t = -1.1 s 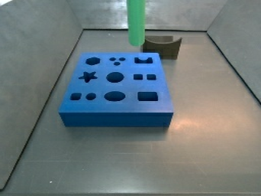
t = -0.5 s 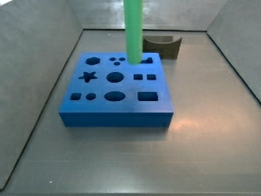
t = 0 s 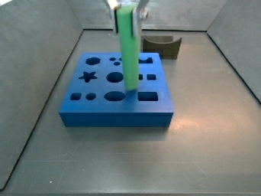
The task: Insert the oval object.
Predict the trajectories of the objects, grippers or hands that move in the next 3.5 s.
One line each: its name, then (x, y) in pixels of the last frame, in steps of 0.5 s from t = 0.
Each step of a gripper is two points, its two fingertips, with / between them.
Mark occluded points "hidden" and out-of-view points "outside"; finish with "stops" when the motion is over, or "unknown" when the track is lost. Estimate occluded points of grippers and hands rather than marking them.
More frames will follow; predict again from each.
green oval peg: (129, 49) (128, 56) (124, 56) (119, 58) (116, 61) (115, 65) (115, 71) (116, 77)
gripper: (137, 34)/(118, 31) (133, 44)/(120, 38) (126, 45)/(119, 37) (116, 48)/(114, 38) (110, 51)/(113, 41) (102, 52)/(107, 41) (109, 56)/(112, 45) (112, 71)/(115, 60)

